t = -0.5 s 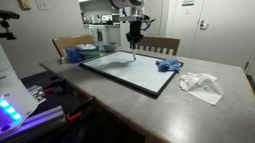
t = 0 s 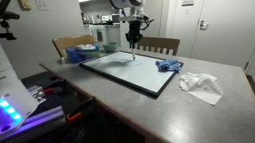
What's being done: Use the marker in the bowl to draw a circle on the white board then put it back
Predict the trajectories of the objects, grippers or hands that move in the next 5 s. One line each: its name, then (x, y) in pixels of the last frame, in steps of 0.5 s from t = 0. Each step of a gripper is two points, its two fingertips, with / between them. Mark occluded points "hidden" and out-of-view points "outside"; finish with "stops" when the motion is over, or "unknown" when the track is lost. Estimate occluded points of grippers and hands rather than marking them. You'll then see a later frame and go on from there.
white marker with green cap: (133, 50) (132, 49) (131, 49) (129, 48) (130, 43) (131, 35) (124, 26) (116, 29) (112, 33) (110, 37) (110, 40)
gripper: (134, 49)/(132, 48) (133, 48)/(130, 48) (132, 48)/(130, 48) (130, 48)/(128, 47) (131, 44)/(129, 44) (132, 33)/(129, 33) (124, 24)/(122, 25) (116, 28)/(114, 28) (113, 34)/(111, 33) (111, 37)/(109, 37) (112, 42)/(110, 42)

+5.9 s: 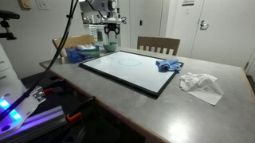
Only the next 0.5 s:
gripper: (115, 38)/(108, 38) (116, 27)/(106, 29)

